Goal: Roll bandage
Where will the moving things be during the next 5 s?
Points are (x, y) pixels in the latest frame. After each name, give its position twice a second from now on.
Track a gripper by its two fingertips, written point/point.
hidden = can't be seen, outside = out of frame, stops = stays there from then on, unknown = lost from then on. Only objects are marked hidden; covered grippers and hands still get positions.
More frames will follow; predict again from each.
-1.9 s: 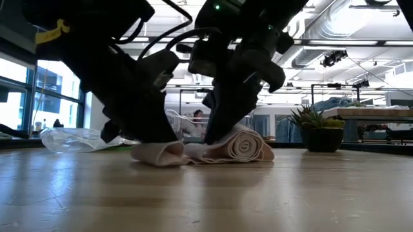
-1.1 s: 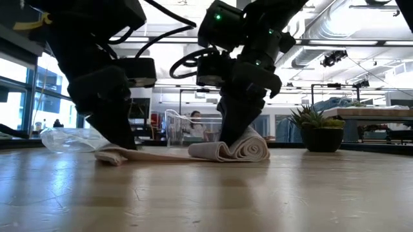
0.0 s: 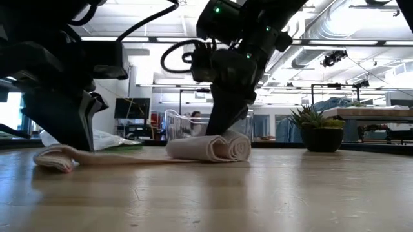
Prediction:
robot's left gripper: (91, 164)/(91, 164) (100, 161)/(100, 161) (127, 131)/(127, 131) (180, 119)/(181, 117) (186, 134)/(186, 134) (207, 150)/(207, 150) (205, 139)/(205, 139) (172, 126)/(172, 126) (148, 107)/(148, 107) (144, 104)/(144, 104) (142, 104)/(142, 104)
robot's right gripper: (208, 139)/(208, 139) (197, 107)/(197, 107) (203, 105)/(203, 105) (254, 121)/(254, 121) (254, 138)/(254, 138) (224, 143)/(224, 143) (228, 140)/(228, 140) (268, 111)/(268, 111) (231, 108)/(242, 120) (208, 99)/(226, 119) (202, 135)/(224, 150)

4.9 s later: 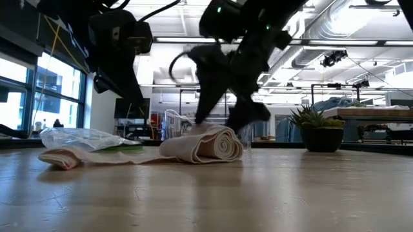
beige elastic bandage: (173, 148) (192, 149) (208, 150) (211, 147) (214, 145) (214, 144) (214, 137) (219, 150) stops
robot's left gripper: (143, 104)/(143, 104) (137, 108)/(137, 108) (132, 111)/(132, 111) (130, 110)/(130, 110) (139, 106)/(139, 106) (155, 152)/(155, 152) (154, 157)/(154, 157) (154, 157)/(154, 157) (153, 158)/(153, 158) (156, 155)/(156, 155) (157, 155)/(157, 155)
robot's right gripper: (198, 125)/(220, 142) (240, 155)/(250, 158) (242, 166)/(266, 174) (237, 148)/(257, 156) (240, 138)/(260, 147) (240, 137)/(261, 146) (240, 123)/(260, 133) (251, 124)/(271, 133) (260, 110)/(281, 121) (238, 118)/(239, 118) (240, 144)/(240, 144)

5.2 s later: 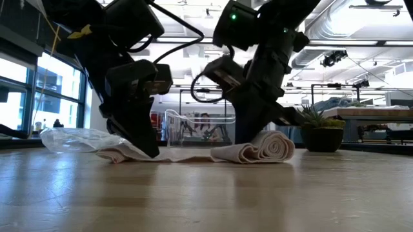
beige elastic bandage: (221, 150) (221, 151) (214, 150) (213, 150) (211, 150) (208, 150) (202, 150) (195, 149) (195, 149) (193, 149) (191, 148)
robot's left gripper: (157, 155)/(157, 155) (128, 167)/(128, 167) (127, 168)/(127, 168) (130, 167)/(130, 167) (137, 164)/(137, 164) (138, 164)/(138, 164) (129, 146)/(129, 146) (168, 111)/(169, 109) (259, 120)/(259, 120) (256, 145)/(256, 145) (253, 140)/(253, 140)
robot's right gripper: (239, 147)/(239, 147) (249, 152)/(249, 152) (243, 144)/(243, 144) (240, 117)/(240, 117) (279, 153)/(279, 153) (250, 144)/(250, 144) (269, 105)/(269, 105) (242, 114)/(248, 121) (241, 134)/(241, 134) (220, 140)/(220, 140) (214, 140)/(214, 140)

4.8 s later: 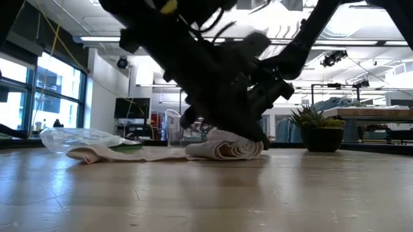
beige elastic bandage: (191, 148) (191, 149) (193, 149) (195, 148) (197, 148) (197, 148) (200, 148) stops
robot's left gripper: (261, 138)/(261, 138) (258, 147)/(258, 147) (250, 154)/(250, 154) (253, 153)/(253, 153) (256, 146)/(256, 146) (248, 153)/(248, 153) (248, 138)/(248, 138) (245, 145)/(245, 145) (225, 101)/(225, 101) (158, 110)/(158, 110) (115, 115)/(116, 115)
robot's right gripper: (214, 140)/(214, 140) (214, 143)/(214, 143) (224, 152)/(224, 152) (223, 138)/(223, 138) (232, 151)/(232, 151) (239, 156)/(239, 156) (233, 138)/(233, 138) (237, 142)/(237, 142) (233, 127)/(233, 127) (259, 126)/(259, 126) (256, 124)/(256, 124)

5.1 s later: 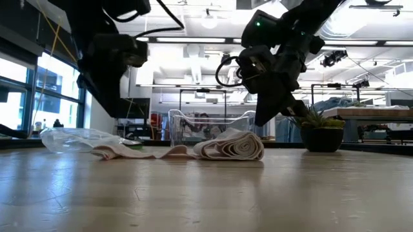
beige elastic bandage: (203, 148) (203, 148) (203, 148) (204, 148) (211, 146) (260, 142) (317, 134) (310, 136) (264, 135) (245, 138) (236, 144)
robot's left gripper: (116, 116)/(117, 115) (120, 115)/(124, 113) (122, 115)/(125, 112) (98, 138)/(102, 136) (105, 148)/(108, 145) (139, 123)/(140, 120) (181, 77)/(181, 74) (190, 77)/(190, 74) (188, 80)/(188, 78) (177, 70)/(177, 68) (164, 88)/(164, 87)
robot's right gripper: (258, 125)/(258, 125) (242, 119)/(256, 133) (236, 123)/(255, 138) (237, 135)/(257, 148) (247, 147)/(254, 151) (280, 128)/(280, 128) (337, 113)/(337, 113) (318, 118)/(318, 118) (274, 116)/(274, 116) (255, 121)/(255, 121) (227, 113)/(234, 118)

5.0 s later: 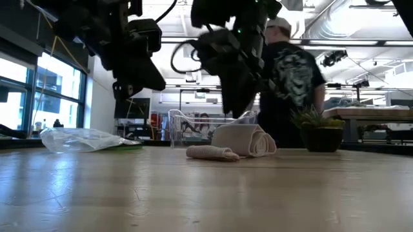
beige elastic bandage: (236, 144) (236, 144) (236, 144) (241, 144) (247, 145) stops
robot's left gripper: (164, 88)/(164, 87) (165, 89)/(165, 87) (172, 99)/(176, 92) (199, 125)/(213, 109) (197, 137)/(212, 121) (145, 116)/(155, 108) (152, 117)/(155, 106) (165, 134)/(177, 119) (172, 136)/(193, 114) (179, 171)/(205, 158) (155, 166)/(178, 157)
robot's right gripper: (227, 113)/(234, 118) (254, 101)/(261, 103) (262, 118)/(267, 124) (257, 137)/(262, 146) (252, 145)/(255, 150) (286, 157)/(286, 157) stops

